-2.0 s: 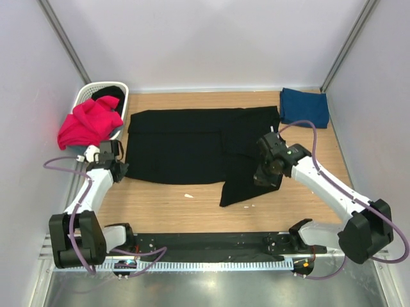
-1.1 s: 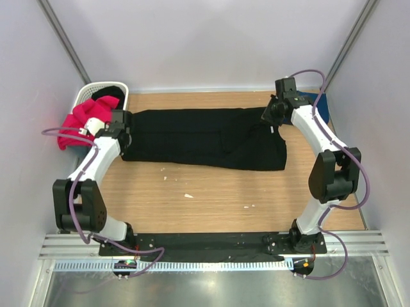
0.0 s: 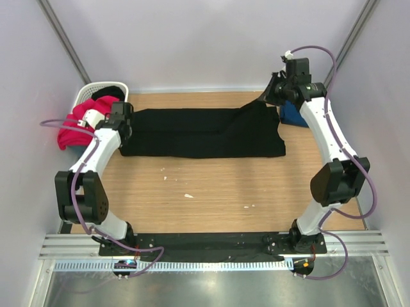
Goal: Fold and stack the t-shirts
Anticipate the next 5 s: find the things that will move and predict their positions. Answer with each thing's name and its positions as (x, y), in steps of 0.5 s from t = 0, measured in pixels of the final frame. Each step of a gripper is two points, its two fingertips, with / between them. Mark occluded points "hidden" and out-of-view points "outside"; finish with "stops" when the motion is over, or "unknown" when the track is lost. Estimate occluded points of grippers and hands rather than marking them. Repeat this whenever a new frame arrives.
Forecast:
robot's left gripper: (116, 139)/(116, 139) (120, 136)/(120, 136) (120, 130)/(120, 129) (122, 130)/(122, 130) (121, 134)/(130, 121) (141, 100)/(158, 88) (216, 94)/(228, 92) (225, 108)/(233, 106) (229, 112)/(237, 110) (229, 117)/(235, 115) (231, 117)/(237, 116)
robot's right gripper: (260, 99)/(260, 99) (253, 97)/(253, 97) (251, 92)/(251, 92) (253, 100)/(254, 100) (255, 102)/(262, 105) (256, 84)/(275, 90) (266, 115)/(284, 123) (275, 111)/(288, 118) (269, 114)/(280, 121) stops

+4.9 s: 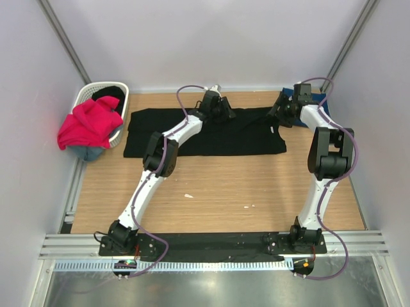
robot's left gripper: (231, 117)/(237, 116) (233, 117)/(238, 115) (235, 114)/(235, 114) (227, 110)/(228, 110) (220, 108)/(220, 108) (213, 111)/(222, 108) (196, 97)/(214, 94) (160, 156)/(176, 151) (153, 151)/(168, 144) (153, 145)/(171, 140) (162, 123)/(180, 122)
robot's right gripper: (267, 116)/(278, 123) (266, 118)/(277, 125) (266, 118)/(277, 126) (265, 123)/(276, 130) (265, 123)/(276, 130) (266, 123)/(276, 130) (269, 102)/(283, 108) (264, 141)/(276, 146) (273, 143)/(284, 148) (274, 137)/(291, 145) (253, 112)/(271, 123)

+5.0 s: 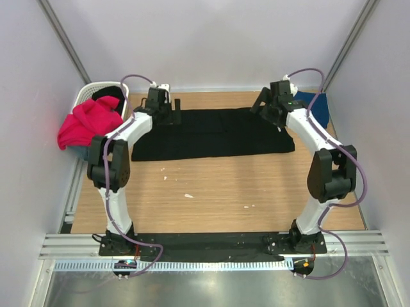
black t-shirt: (212, 133) (212, 133) (208, 139) (194, 152) (201, 159) (214, 164) (221, 163) stops
robot's left gripper: (162, 120)/(180, 120) (161, 138)/(179, 137) (153, 159)/(171, 155) (164, 182)/(182, 179) (187, 195)/(206, 195) (219, 206)/(238, 207) (235, 204)/(254, 204) (217, 196)/(238, 199) (181, 185)/(201, 182) (177, 213)/(192, 207) (186, 218)/(196, 213)
robot's right gripper: (254, 111)/(273, 121) (248, 123)/(264, 134) (239, 119)/(255, 129) (225, 110)/(241, 118) (219, 105)/(235, 112) (213, 104)/(229, 110) (206, 102)/(222, 108) (205, 97)/(222, 101) (239, 114)/(258, 120) (249, 195)/(264, 202) (245, 205)/(256, 214)

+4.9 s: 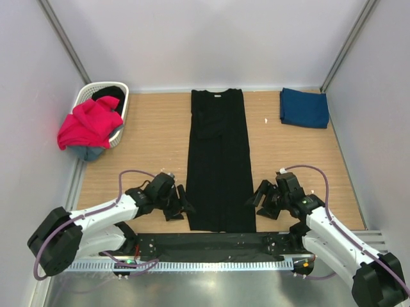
black t-shirt: (220, 164) (220, 164) (220, 164) (220, 164) (220, 159) (219, 144) (219, 137) (219, 134) stops
robot's left gripper: (184, 217)/(195, 211) (187, 217)/(195, 213) (187, 218)/(193, 215) (191, 218)/(191, 218) (192, 205)/(192, 205) (195, 166)/(195, 166) (194, 146)/(194, 146) (195, 139)/(195, 139) (195, 141)/(195, 141) (187, 131)/(204, 122) (197, 154)/(215, 146)
robot's right gripper: (245, 204)/(257, 213) (250, 215)/(261, 223) (251, 224)/(259, 230) (253, 229)/(254, 230) (249, 210)/(249, 210) (243, 169)/(243, 169) (241, 141)/(241, 141) (241, 139)/(242, 139) (245, 134)/(245, 134) (237, 112)/(253, 120) (234, 134)/(251, 144)

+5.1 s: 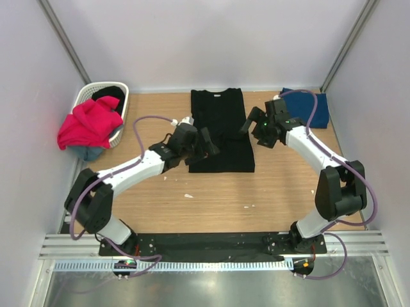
robot's left gripper: (201, 157)/(218, 150) (224, 145)/(228, 145) (223, 152)/(223, 152) (217, 135)/(218, 135) (206, 125)/(220, 130) (193, 141)/(205, 142) (199, 145)/(209, 146) (196, 130)/(205, 129) (190, 120)/(201, 120) (194, 120)/(203, 120) (196, 124)/(201, 124)
robot's right gripper: (241, 131)/(258, 142) (257, 128)/(275, 139) (243, 133)/(259, 143) (238, 139)/(255, 150) (238, 141)/(255, 151) (229, 129)/(246, 136) (227, 130)/(244, 138) (228, 128)/(245, 136) (232, 124)/(249, 132) (236, 122)/(249, 127) (243, 127)/(244, 128)

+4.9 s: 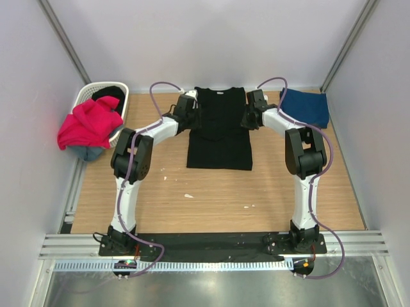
robot's left gripper: (195, 124)/(202, 124) (196, 125)/(196, 125) (190, 123)/(190, 123) (185, 119)/(198, 118) (186, 115)/(200, 113) (200, 152)/(204, 151) (199, 161)/(201, 160) (200, 161)/(202, 161) (189, 155)/(205, 152) (182, 164)/(192, 161) (182, 168)/(191, 165)
robot's right gripper: (242, 127)/(244, 128) (247, 129)/(247, 129) (248, 128)/(249, 128) (244, 123)/(250, 124) (235, 118)/(247, 121) (239, 126)/(246, 127) (248, 130)/(248, 130) (247, 122)/(251, 123) (243, 125)/(260, 130) (244, 163)/(259, 170) (242, 160)/(253, 165)

